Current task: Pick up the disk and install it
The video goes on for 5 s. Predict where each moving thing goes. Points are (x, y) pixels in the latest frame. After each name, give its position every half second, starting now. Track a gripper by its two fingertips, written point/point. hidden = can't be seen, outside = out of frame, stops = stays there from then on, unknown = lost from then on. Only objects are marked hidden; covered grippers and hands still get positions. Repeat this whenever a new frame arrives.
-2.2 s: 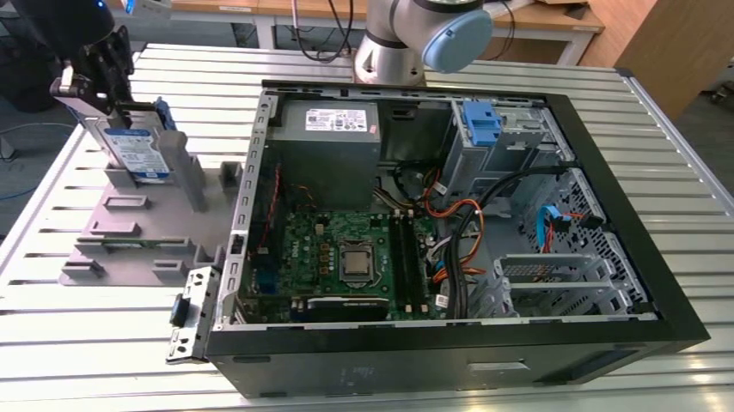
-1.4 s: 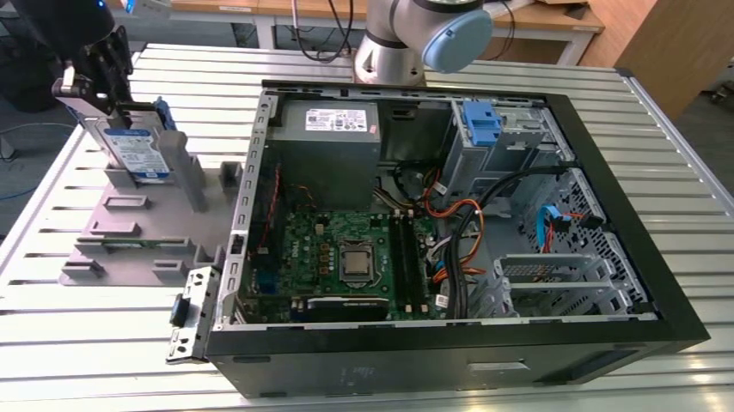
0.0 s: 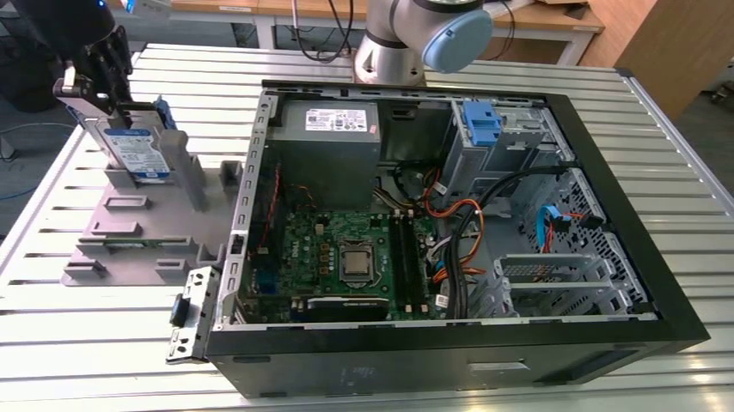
hard disk in blue caddy: (134, 144) (134, 143) (130, 136) (125, 126) (124, 125) (123, 123) (123, 122) (122, 122) (122, 121) (121, 119) (119, 115)
black robot gripper: (120, 127)/(125, 116) (119, 125)/(124, 114) (115, 117)/(119, 106) (109, 106)/(114, 95) (108, 105)/(113, 93) (107, 103)/(112, 91) (106, 102)/(111, 90) (106, 101)/(111, 90) (106, 101)/(110, 89) (104, 98)/(109, 87) (101, 93)/(106, 82)

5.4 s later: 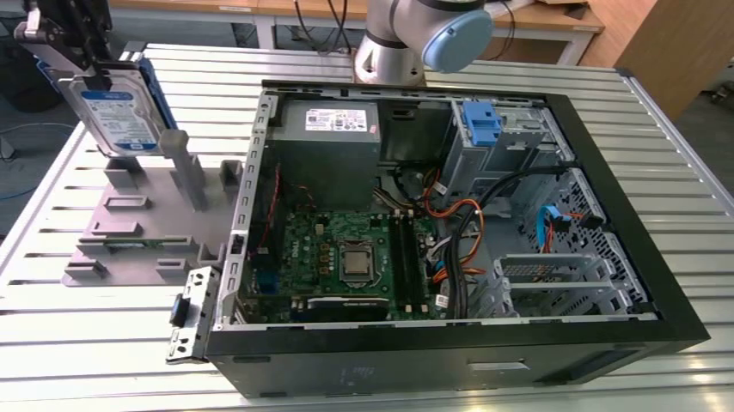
hard disk in blue caddy: (117, 112) (114, 106) (112, 103) (112, 102) (109, 97) (108, 95) (107, 93) (105, 88) (102, 83) (99, 78) (97, 73)
black robot gripper: (99, 89)/(103, 78) (95, 82)/(100, 71) (93, 78)/(97, 66) (92, 77)/(97, 65) (89, 71)/(94, 60) (88, 69)/(92, 57) (86, 66)/(91, 55) (83, 61)/(88, 49) (80, 55)/(85, 43) (76, 49)/(82, 38) (73, 43)/(79, 32)

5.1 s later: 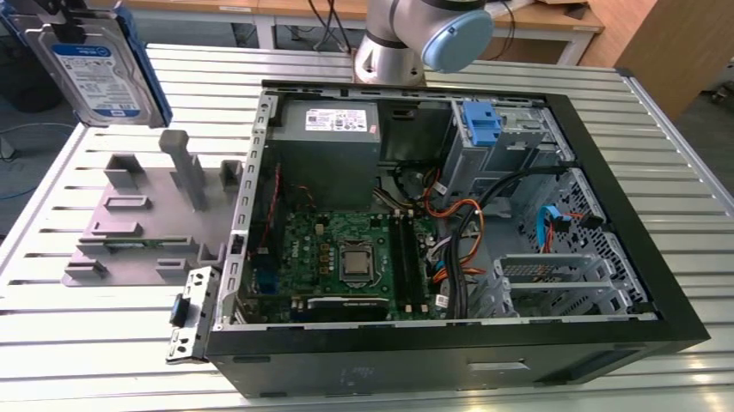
hard disk in blue caddy: (96, 72) (95, 70) (94, 67) (92, 64) (90, 60) (88, 57) (86, 53) (84, 48) stops
black robot gripper: (72, 42)/(78, 31) (70, 39)/(76, 28) (68, 36)/(74, 24) (65, 31)/(71, 20) (63, 26)/(68, 15) (60, 22)/(66, 11) (58, 18)/(64, 7) (55, 12)/(60, 1) stops

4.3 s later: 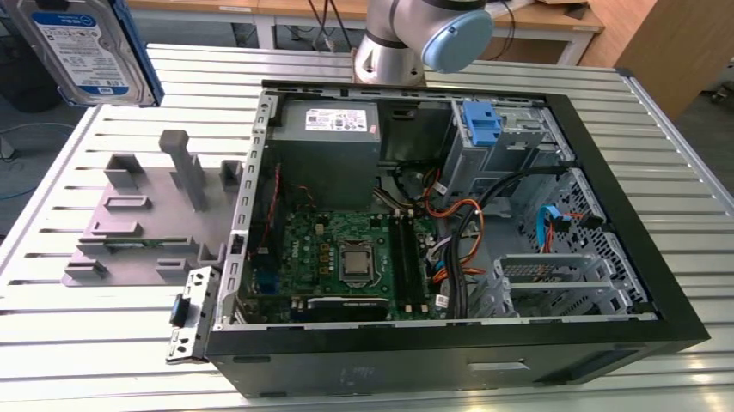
hard disk in blue caddy: (83, 47) (83, 46) (82, 46) (81, 46) (80, 42) (78, 37) (76, 32) (74, 29) (72, 25) stops

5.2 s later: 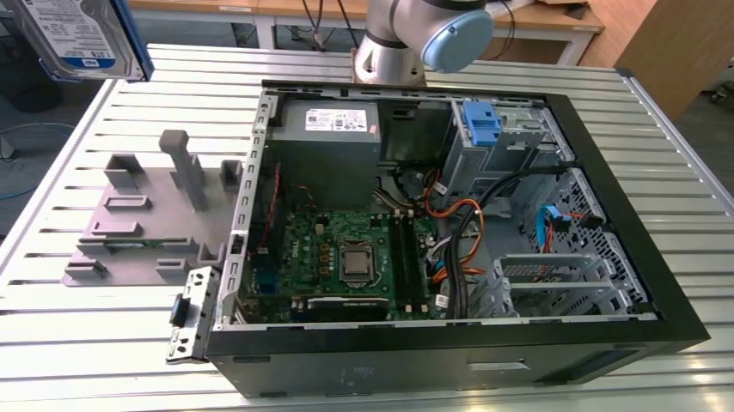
hard disk in blue caddy: (70, 22) (71, 22) (73, 22) (79, 22) (84, 22) (89, 22) (93, 22) (96, 22) (99, 23) (102, 23) (105, 23)

